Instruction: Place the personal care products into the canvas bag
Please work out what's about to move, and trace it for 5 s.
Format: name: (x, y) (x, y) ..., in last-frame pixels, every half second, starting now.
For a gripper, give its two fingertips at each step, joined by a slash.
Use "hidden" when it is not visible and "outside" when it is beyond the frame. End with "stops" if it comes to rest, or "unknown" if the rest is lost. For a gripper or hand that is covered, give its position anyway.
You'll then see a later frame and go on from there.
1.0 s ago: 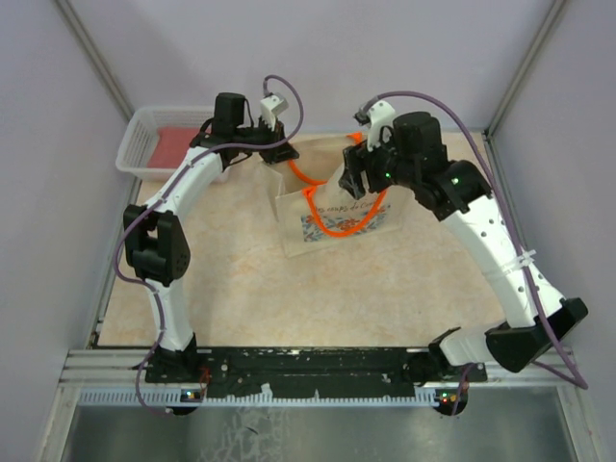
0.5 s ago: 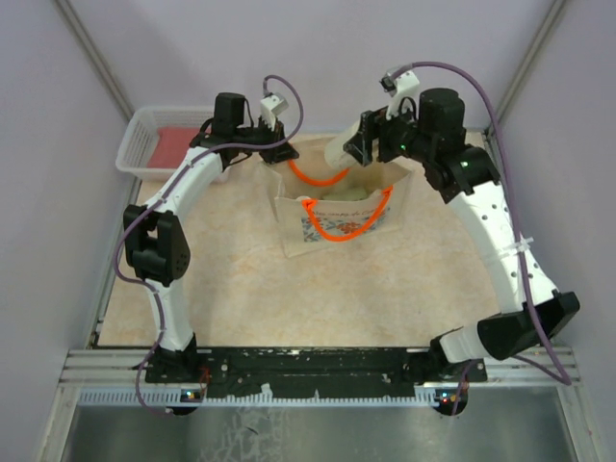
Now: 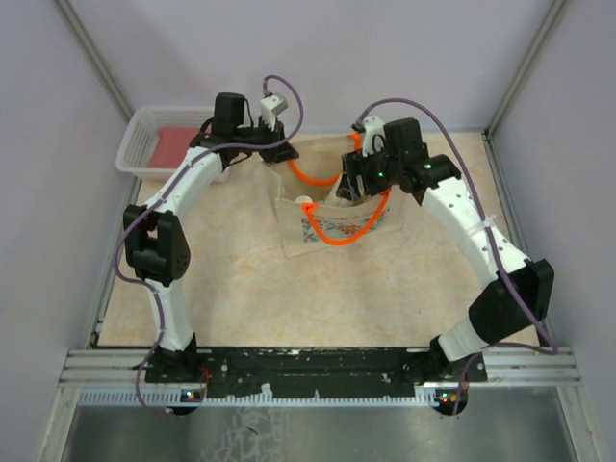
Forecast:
cream bottle: (343, 191) (336, 204) hidden hidden hidden (329, 215) (333, 210) stops
robot's left gripper: (296, 153)/(297, 155) (296, 153)/(297, 155) (296, 153)/(297, 155) (296, 153)/(297, 155) (296, 153)/(297, 155) (296, 153)/(297, 155) (295, 153)/(297, 155) (286, 145)/(303, 159) (274, 120)/(295, 135) (196, 113)/(227, 116) (191, 133)/(224, 131)
robot's right gripper: (339, 192)/(359, 183) (332, 212)/(352, 200) (328, 214)/(348, 202) (328, 225)/(348, 212) (327, 227)/(346, 213) (322, 227)/(350, 208) (328, 211)/(358, 192) (351, 176)/(387, 160) (383, 137)/(423, 129) (434, 146)/(472, 150) (436, 165)/(474, 170)

